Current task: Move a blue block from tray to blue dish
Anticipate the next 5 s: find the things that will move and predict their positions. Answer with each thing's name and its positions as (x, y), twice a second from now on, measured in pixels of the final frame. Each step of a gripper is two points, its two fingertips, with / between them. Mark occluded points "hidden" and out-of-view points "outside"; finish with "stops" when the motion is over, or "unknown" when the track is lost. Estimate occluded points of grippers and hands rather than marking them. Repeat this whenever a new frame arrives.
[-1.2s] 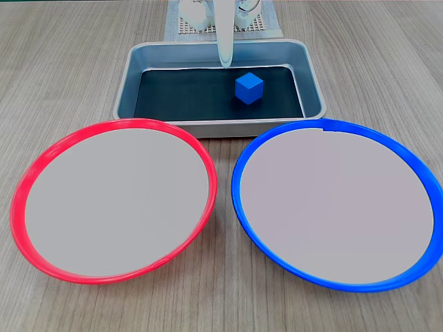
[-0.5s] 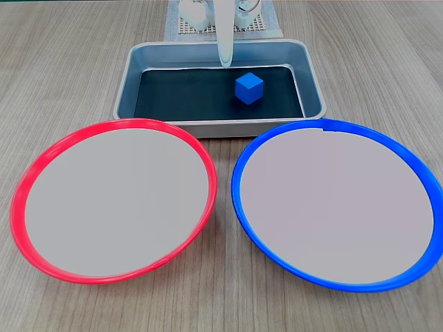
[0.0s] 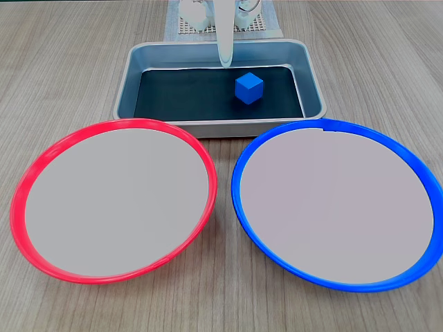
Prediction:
blue block: (249, 89) (249, 89) (249, 89) (249, 89) (249, 78) (300, 63) (362, 106) (338, 209) (340, 225) stops
white robot gripper: (226, 67)/(228, 66) (230, 74)/(242, 67) (233, 80)/(256, 69) (237, 87)/(270, 71) (238, 85)/(265, 73) (282, 74)/(317, 66) (334, 118)/(381, 114) (313, 214)/(360, 213) outside (212, 38)/(215, 36) (215, 55)/(218, 53)

